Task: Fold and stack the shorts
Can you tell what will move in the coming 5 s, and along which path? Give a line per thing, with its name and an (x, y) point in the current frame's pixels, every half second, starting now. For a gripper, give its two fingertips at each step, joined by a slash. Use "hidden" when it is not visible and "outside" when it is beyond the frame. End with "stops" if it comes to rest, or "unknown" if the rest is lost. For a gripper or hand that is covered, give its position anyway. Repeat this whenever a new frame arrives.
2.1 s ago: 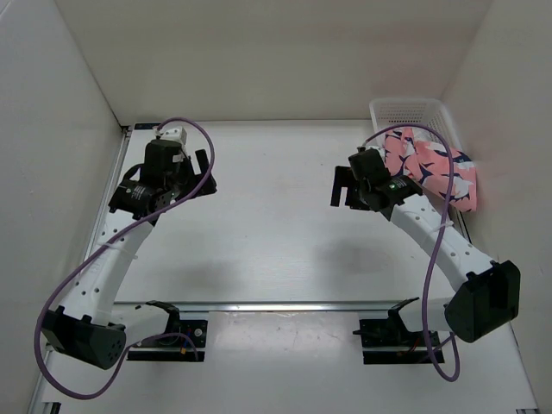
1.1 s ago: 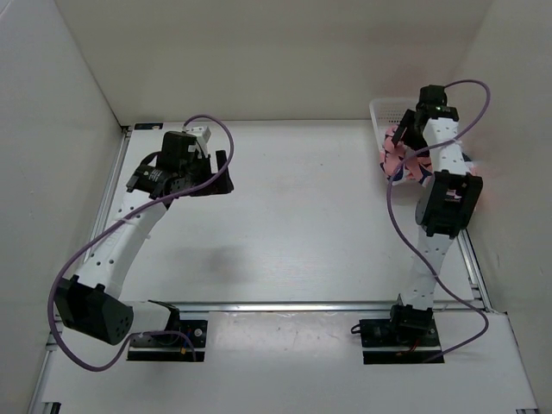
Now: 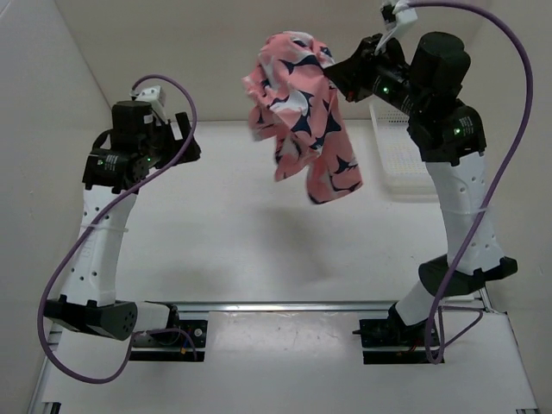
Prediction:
pink shark-print shorts: (302, 116) (273, 253) (270, 244) (260, 220) (270, 197) (303, 182) (302, 178) (302, 177) (300, 176) (291, 162) (276, 131)
robot's left gripper: (168, 154)/(199, 149) (176, 173)/(206, 168) (202, 243)/(227, 233) (229, 223)/(236, 221) (247, 132)/(247, 132) (302, 182)/(328, 181) (241, 205)/(267, 198) (244, 210)/(267, 203) (257, 208)/(257, 208) (250, 190)/(250, 190) (213, 114)/(213, 114)
robot's right gripper: (326, 69)/(326, 69) (328, 166)/(343, 168) (273, 224)/(295, 212) (318, 199)/(345, 198) (370, 185)/(398, 193) (378, 192)/(405, 204) (351, 215)/(380, 224) (344, 215)/(371, 215) (341, 214)/(361, 214) (341, 214)/(341, 214) (329, 133)/(329, 133)

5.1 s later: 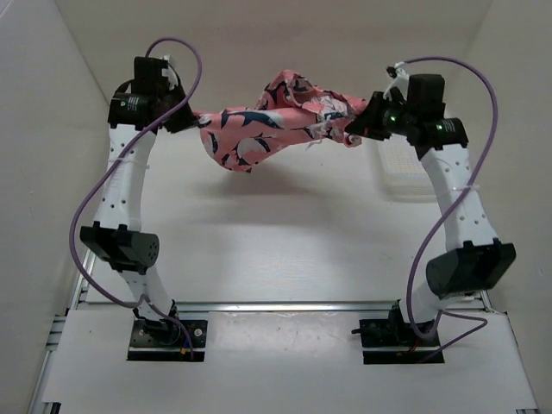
pink shark-print shorts: (272, 122) (276, 177) (278, 187) (277, 187) (275, 188) (272, 189) (276, 191) (280, 214) (281, 228) stops
robot's left gripper: (199, 123)/(199, 123) (200, 153)/(225, 145) (217, 204)/(229, 201) (205, 220)/(230, 212) (216, 228)/(229, 223) (223, 227)/(223, 227) (222, 220)/(222, 220) (206, 247)/(225, 238) (208, 177)/(225, 169) (219, 185)/(241, 176) (234, 181)/(234, 181)
robot's right gripper: (345, 129)/(345, 129) (343, 177)/(354, 185) (330, 200)/(352, 203) (308, 204)/(335, 200) (278, 207)/(302, 201) (272, 201)/(292, 197) (294, 200)/(294, 200) (333, 201)/(333, 201) (335, 210)/(335, 210) (336, 209)/(336, 209) (334, 209)/(340, 209)

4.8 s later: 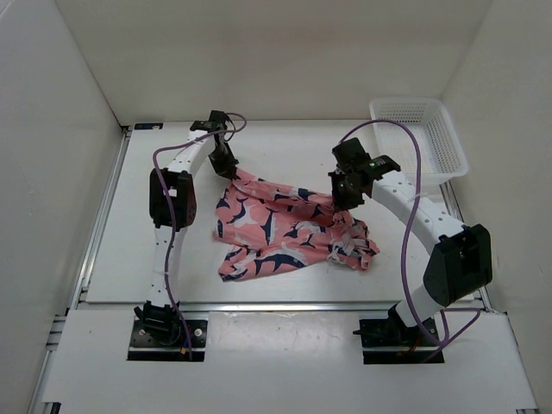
pink shark-print shorts: (285, 229) (285, 230) (285, 230) (284, 229) (285, 178) (276, 129) (231, 183) (228, 203) (263, 205) (270, 212) (287, 236)
robot's left gripper: (233, 179)/(233, 179) (232, 183)/(232, 183) (238, 181)/(238, 181) (238, 179)/(238, 179) (216, 121)/(216, 121) (140, 78)/(140, 78) (80, 92)/(80, 92) (182, 82)/(182, 82) (195, 114)/(195, 114) (196, 130)/(196, 130) (228, 228)/(228, 228)
robot's right gripper: (337, 209)/(337, 209) (325, 210)/(346, 210) (317, 217)/(339, 214) (336, 217)/(336, 217) (353, 148)/(353, 148) (387, 145)/(387, 145) (378, 170)/(378, 170) (338, 175)/(338, 175) (331, 154)/(331, 154) (340, 156)/(340, 156) (369, 192)/(396, 197)

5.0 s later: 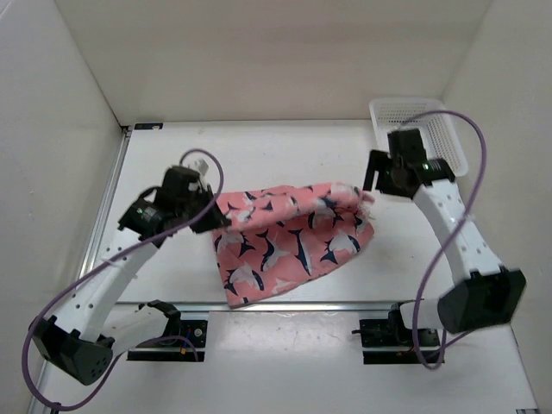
pink shark-print shorts: (287, 236) (281, 243) (281, 243) (281, 243) (289, 234) (298, 236) (310, 242) (303, 236) (320, 233) (329, 236) (331, 236)
robot's left gripper: (228, 222)/(228, 222) (227, 235)/(227, 235) (225, 233)/(225, 233) (224, 230)/(224, 230) (222, 211)/(222, 211) (231, 233)/(231, 233) (258, 260)/(258, 260) (233, 192)/(233, 192) (289, 233)/(289, 233) (298, 275)/(324, 285) (266, 278)/(283, 281)
robot's right gripper: (367, 187)/(395, 192) (351, 227)/(362, 238) (352, 226)/(360, 237) (352, 228)/(355, 233) (361, 190)/(361, 190) (372, 200)/(372, 200) (383, 207)/(383, 207) (368, 167)/(368, 167) (392, 178)/(392, 178) (395, 177)/(409, 191) (401, 190)/(416, 205)

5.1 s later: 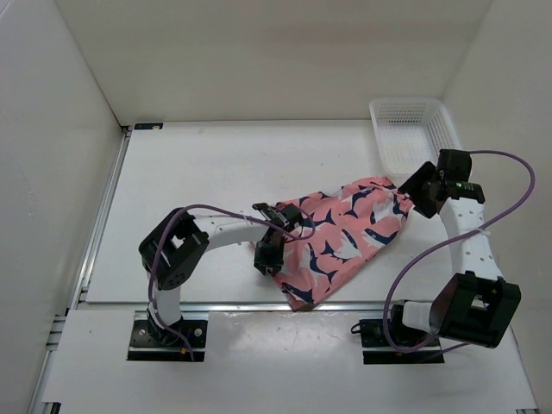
pink shark-print shorts: (331, 236) (302, 212) (283, 205) (281, 204) (281, 204) (290, 207) (294, 213) (282, 217) (284, 217) (290, 216) (285, 216)
robot's left gripper: (267, 274)/(273, 274) (238, 211)/(238, 211) (202, 207)/(221, 199) (211, 198)/(215, 197) (217, 229)/(217, 229) (226, 237)/(226, 237) (246, 247)/(246, 247) (244, 197)/(244, 197) (310, 183)/(310, 183) (306, 183)/(306, 183) (229, 156)/(229, 156)
robot's right gripper: (400, 192)/(415, 206) (388, 211)/(403, 224) (368, 217)/(386, 234) (352, 216)/(365, 232) (351, 226)/(351, 226) (366, 216)/(367, 216) (342, 172)/(342, 172) (318, 187)/(319, 187) (336, 189)/(337, 189) (349, 191)/(350, 191) (333, 186)/(334, 186)

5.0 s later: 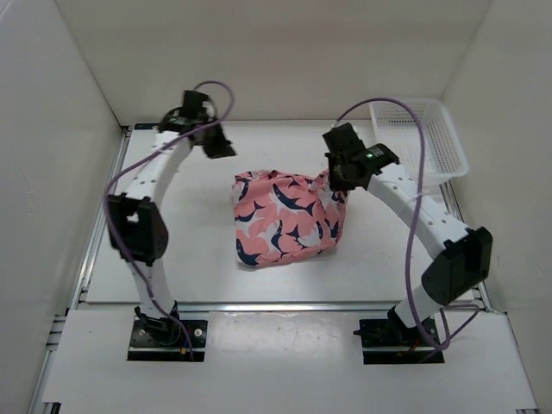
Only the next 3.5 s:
pink shark-print shorts: (286, 216) (264, 218) (254, 221) (256, 220) (253, 220) (245, 229) (243, 227) (243, 223)
robot's left gripper: (237, 155)/(237, 155) (223, 215)/(223, 215) (220, 216)/(220, 216) (199, 221)/(199, 221) (207, 221)/(207, 221) (207, 221)/(207, 221) (195, 208)/(199, 206) (227, 187)/(227, 187)
robot's right gripper: (337, 186)/(338, 186) (282, 185)/(283, 185) (261, 195)/(262, 195) (285, 197)/(286, 197) (260, 187)/(261, 186) (230, 211)/(231, 211) (221, 223)/(242, 209) (269, 189)/(269, 189)

